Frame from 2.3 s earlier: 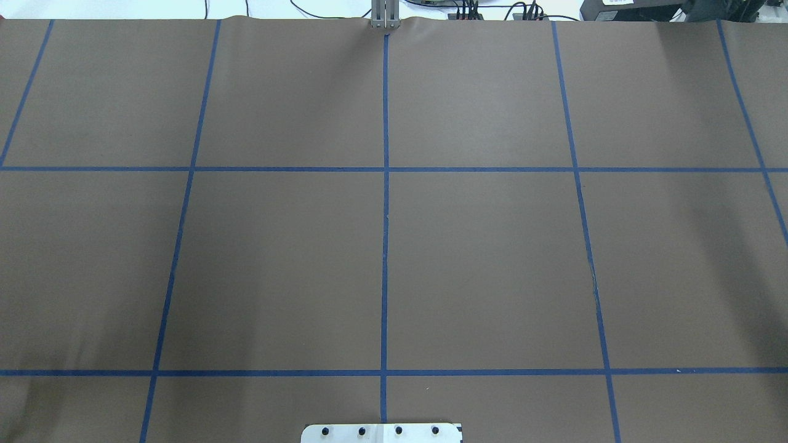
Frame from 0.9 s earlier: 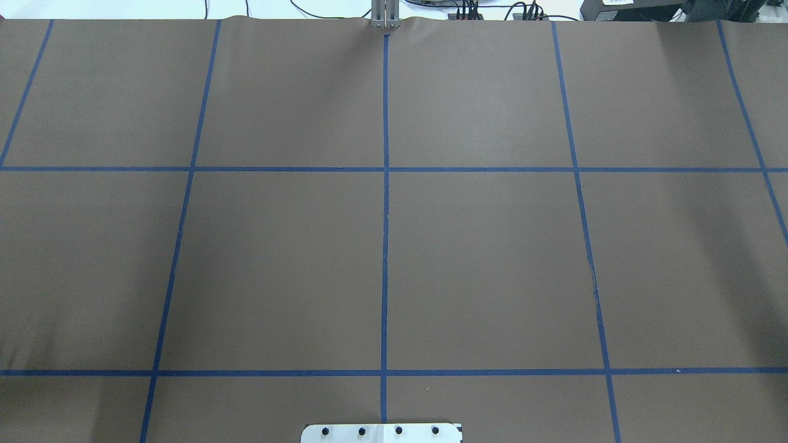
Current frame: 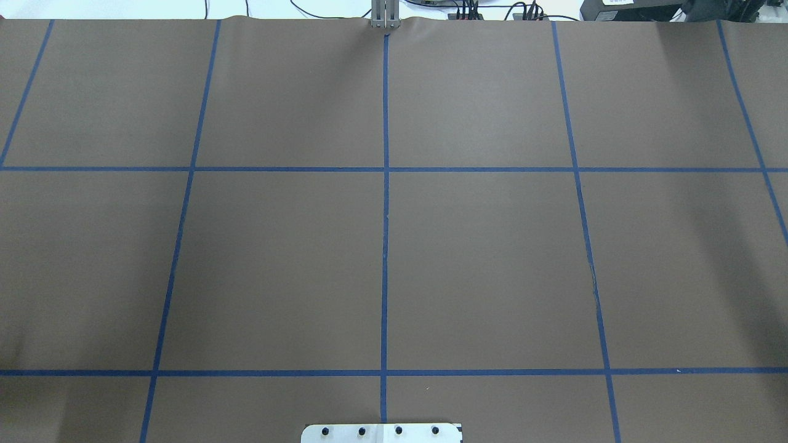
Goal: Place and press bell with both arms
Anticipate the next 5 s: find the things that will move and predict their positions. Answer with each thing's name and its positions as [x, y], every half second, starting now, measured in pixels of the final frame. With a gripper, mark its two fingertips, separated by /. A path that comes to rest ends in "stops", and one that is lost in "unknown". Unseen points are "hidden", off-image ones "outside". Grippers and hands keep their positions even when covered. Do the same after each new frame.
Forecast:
light blue bell: hidden hidden hidden hidden hidden hidden [307, 151] [365, 146] [386, 156] [385, 166] [385, 170]
robot's left gripper: outside outside outside outside [73, 254]/[112, 233] [199, 174]/[238, 169] [290, 144]/[324, 145] [363, 137]/[393, 140] [372, 149]/[401, 152] [372, 157]/[401, 160] [369, 157]/[409, 162]

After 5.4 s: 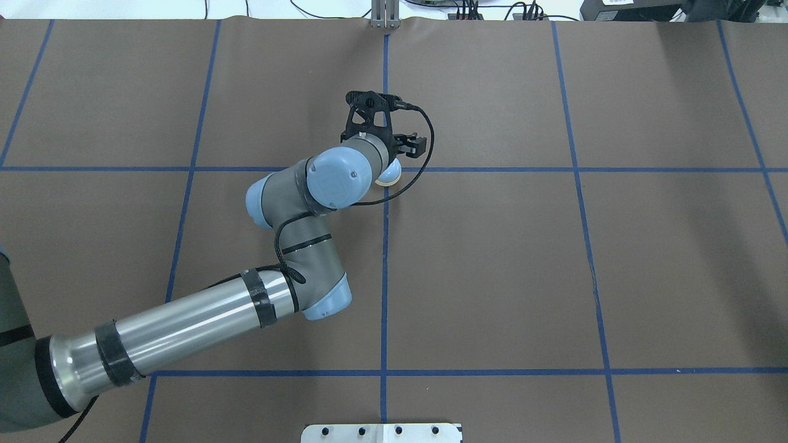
robot's left gripper: [369, 131]/[410, 137] [317, 83]/[359, 92] [184, 60]/[225, 74] [21, 60]/[66, 82] outside outside outside outside outside outside outside
robot's right gripper: outside outside [700, 115]/[748, 109] [585, 98]/[635, 96] [482, 100]/[505, 101] [428, 115]/[428, 115] [402, 136]/[402, 136] [396, 153]/[396, 153] [391, 158]/[391, 158] stops

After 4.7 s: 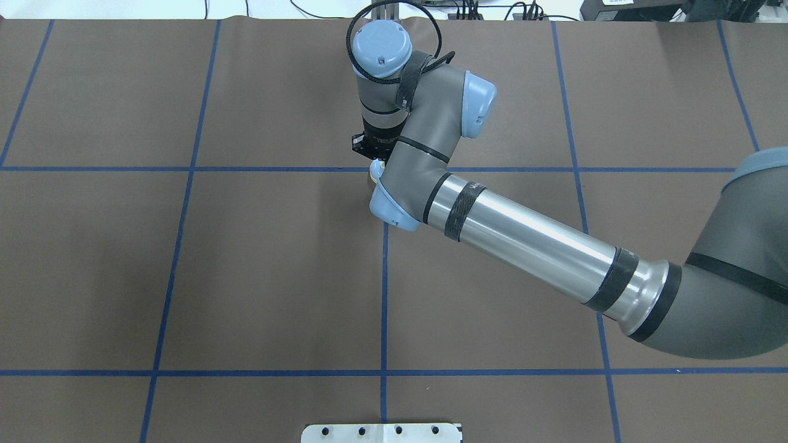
robot's right gripper: [390, 165]/[390, 165] [382, 147]/[382, 147] [426, 122]/[456, 122] [570, 118]/[619, 111] [734, 144]/[782, 134] outside outside outside stops

